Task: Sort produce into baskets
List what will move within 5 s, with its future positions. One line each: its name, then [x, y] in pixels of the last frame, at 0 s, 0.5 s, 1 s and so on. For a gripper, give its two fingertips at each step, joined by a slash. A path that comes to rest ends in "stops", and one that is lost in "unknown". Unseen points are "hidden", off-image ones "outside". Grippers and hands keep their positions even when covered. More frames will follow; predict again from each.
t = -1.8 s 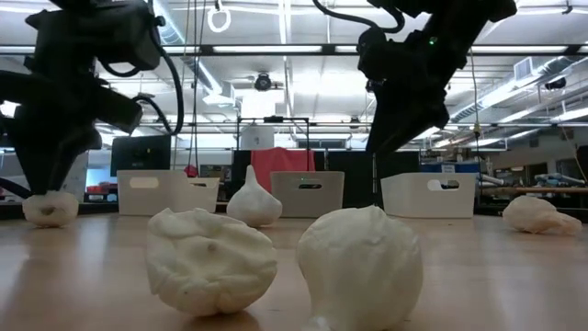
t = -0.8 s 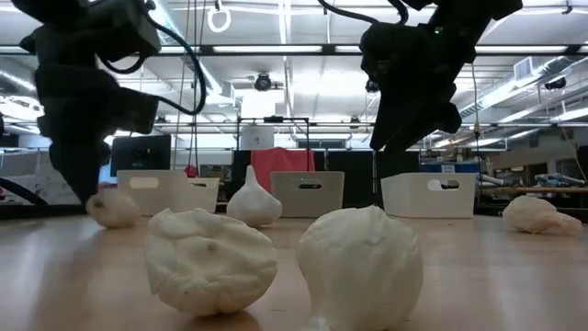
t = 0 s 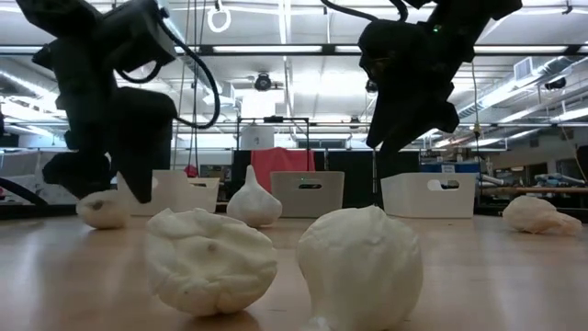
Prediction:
white garlic bulb: [103, 210] [95, 203] [145, 159] [242, 82] [265, 57] [264, 57] [279, 104] [418, 209] [445, 207] stops
white garlic bulb: [254, 200] [254, 200] [254, 200] [254, 200] [254, 200] [254, 200] [254, 200] [233, 198] [224, 200] [213, 200] [258, 140]
robot's left gripper: [113, 224]/[147, 202] [97, 235]/[127, 220] [173, 173]/[182, 157] [265, 83]/[265, 69] [282, 55]/[281, 42] [283, 58]/[284, 40] [273, 81]/[279, 56] [245, 129]/[253, 111] [245, 188]/[245, 179] [241, 187]/[241, 185] [293, 104]/[294, 102]
robot's right gripper: [371, 146]/[383, 156] [371, 145]/[383, 156] [334, 114]/[347, 133] [285, 39]/[297, 73] [280, 37]/[289, 66] [282, 45]/[282, 46] [296, 89]/[297, 90] [361, 151]/[365, 154] [387, 163]/[398, 169] [389, 163]/[400, 168] [320, 98]/[329, 116]

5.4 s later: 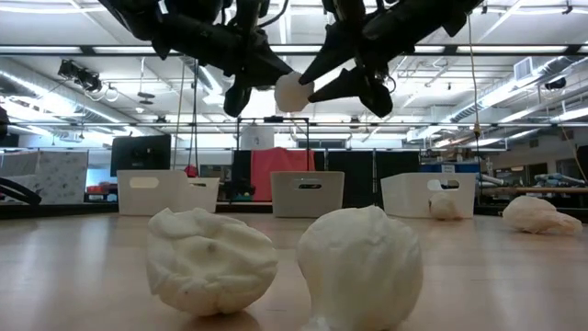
white garlic bulb: [446, 206] [446, 206] [446, 206] [446, 206] [446, 206] [446, 206] [446, 206] [446, 206] [446, 206] [446, 206] [431, 173]
white garlic bulb: [294, 91] [294, 91] [305, 101] [316, 111] [337, 120] [389, 141] hidden hidden hidden hidden hidden
robot's left gripper: [298, 80]/[299, 77] [297, 81]/[298, 78] [301, 74]/[302, 71] [303, 68]/[305, 63] [300, 79]/[304, 59] [299, 81]/[304, 62] [303, 72]/[307, 51] [303, 73]/[308, 55] [302, 75]/[306, 59] stops
robot's right gripper: [302, 83]/[311, 100] [299, 78]/[319, 112] [290, 64]/[308, 102] [292, 68]/[304, 95] [326, 110]/[342, 129] [390, 137]/[410, 141] [405, 152]/[433, 155] [409, 138]/[435, 144] [425, 179]/[460, 178] [423, 205]/[457, 201] [434, 203]/[441, 203]

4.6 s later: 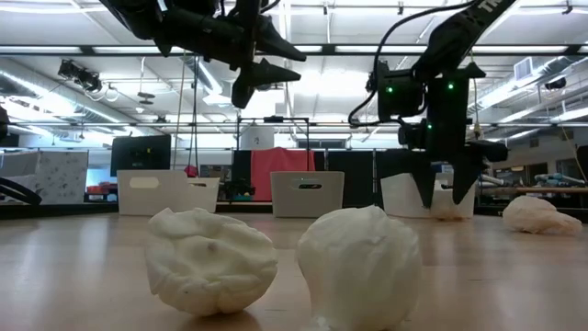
white garlic bulb: [446, 206] [428, 165] [413, 131] hidden hidden hidden hidden hidden hidden hidden hidden
white garlic bulb: hidden hidden hidden hidden hidden hidden hidden hidden hidden [239, 53] [307, 39]
robot's left gripper: [302, 76]/[306, 59] [301, 79]/[305, 61] [300, 79]/[305, 60] [306, 52]/[308, 28] [94, 88]/[82, 54] outside outside outside outside [183, 60]/[179, 35] [307, 37]/[309, 19]
robot's right gripper: [427, 207]/[456, 203] [413, 187]/[420, 188] [415, 136]/[423, 136] [414, 138]/[437, 142] [411, 105]/[430, 117] [403, 122]/[422, 131] [394, 151]/[412, 157] [381, 152]/[400, 156] [347, 116]/[362, 140] outside/[332, 62] outside/[315, 49]

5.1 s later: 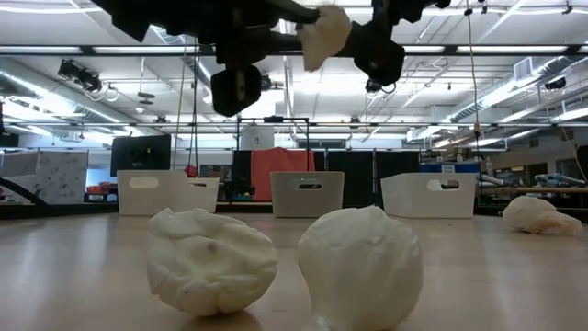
white garlic bulb: [324, 36] [327, 39] [344, 87] [361, 135] [394, 158] [420, 159] hidden hidden hidden hidden hidden
white plastic basket: [428, 195] [428, 195] [428, 195] [428, 195] [440, 195] [453, 195] [455, 196] [455, 196] [448, 192] [443, 193] [443, 196]
robot's left gripper: [314, 38]/[316, 21] [317, 36]/[319, 16] [308, 79]/[318, 30] [281, 134]/[287, 95] [281, 144]/[281, 115] [284, 148]/[287, 123] [302, 132]/[309, 107] [309, 123]/[317, 95] [314, 118]/[324, 87] [331, 73]/[336, 34] outside
robot's right gripper: outside/[318, 52] [326, 25]/[329, 56] [325, 71]/[328, 80] [355, 135]/[360, 138] [405, 151]/[411, 151] [424, 141]/[443, 140] [484, 146]/[503, 142] [486, 171]/[502, 169] [431, 182]/[443, 182] [442, 142]/[451, 148] [441, 120]/[449, 131]

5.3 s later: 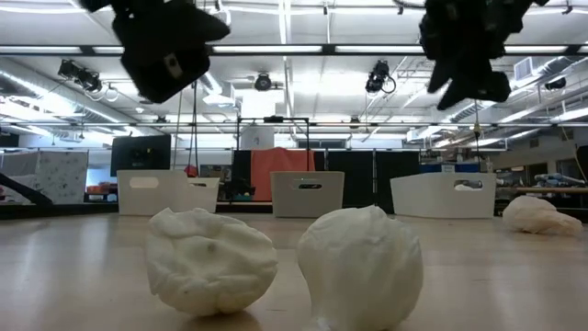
white garlic bulb: [211, 261] [211, 261] [281, 247] [329, 236] [353, 230] [356, 230] [361, 229] [375, 227] [391, 226] stops
robot's left gripper: [226, 26]/outside [227, 165]/[169, 85] [234, 285]/[208, 280] [318, 233]/[319, 228] [349, 204]/[357, 174] [369, 167]/[384, 148] [357, 190]/[367, 187] [368, 207]/[373, 206] [382, 203]/[382, 203] [397, 174]/[409, 163] [437, 182]/[447, 177]
robot's right gripper: [431, 94]/[440, 110] [415, 52]/[424, 76] [446, 82]/[452, 95] [454, 90]/[454, 92] [453, 85]/[453, 97] [460, 83]/[460, 96] [460, 83]/[460, 97] [459, 84]/[458, 97] [437, 94]/[437, 105] [439, 94]/[439, 105] [447, 92]/[446, 105]

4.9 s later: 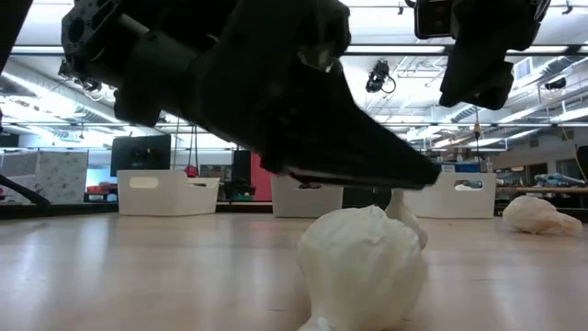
white garlic bulb: [394, 226] [395, 203] [408, 90] [389, 98] [370, 106] [364, 111] [365, 145] [356, 209] [346, 211] stops
robot's left gripper: [426, 175]/[436, 168] [432, 206]/[433, 206] [422, 74]/[422, 74] [379, 105]/[379, 105] [369, 100]/[369, 100] [364, 104]/[365, 102] [360, 109]/[363, 97] [362, 102]/[364, 89] [355, 81]/[355, 70] [301, 95]/[303, 88] [291, 112]/[294, 106]
robot's right gripper: [444, 93]/[443, 105] [448, 93]/[447, 105] [457, 124]/[458, 134] [398, 103]/[408, 118] [362, 102]/[375, 120] [366, 109]/[366, 110] [381, 120]/[381, 121] [401, 126]/[403, 127] [379, 154]/[384, 157] [353, 194]/[357, 194] [348, 214]/[350, 214]

